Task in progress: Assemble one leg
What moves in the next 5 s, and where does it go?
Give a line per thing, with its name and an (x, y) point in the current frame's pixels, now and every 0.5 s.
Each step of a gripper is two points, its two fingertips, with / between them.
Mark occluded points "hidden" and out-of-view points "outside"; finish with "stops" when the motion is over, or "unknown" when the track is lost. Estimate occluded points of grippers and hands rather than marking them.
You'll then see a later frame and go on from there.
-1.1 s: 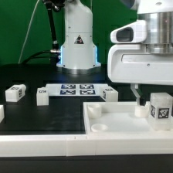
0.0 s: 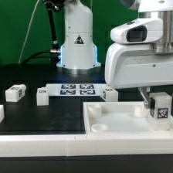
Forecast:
white table leg with tags: (161, 111) (159, 111) (158, 111) (160, 111) (161, 111) (161, 111) (161, 111) (161, 111) (157, 111) (153, 111) (149, 111)
white square tabletop: (128, 122) (128, 122) (128, 122) (128, 122) (128, 122) (128, 122) (128, 122) (128, 122) (124, 121) (121, 120) (119, 119)
gripper: (154, 107)/(169, 106) (151, 107)/(168, 107) (150, 106)/(165, 108) (155, 104)/(164, 109) (156, 104)/(163, 110) (149, 103)/outside (143, 105)/outside (139, 107)/outside (149, 107)/(165, 106) (148, 106)/(165, 107) (140, 105)/(155, 108)

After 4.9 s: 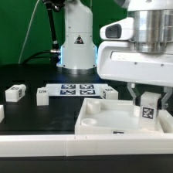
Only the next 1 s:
white table leg with tags: (150, 111) (148, 110) (146, 110)
gripper: (141, 105)/(157, 108) (132, 104)/(155, 109) (128, 103)/(160, 111)

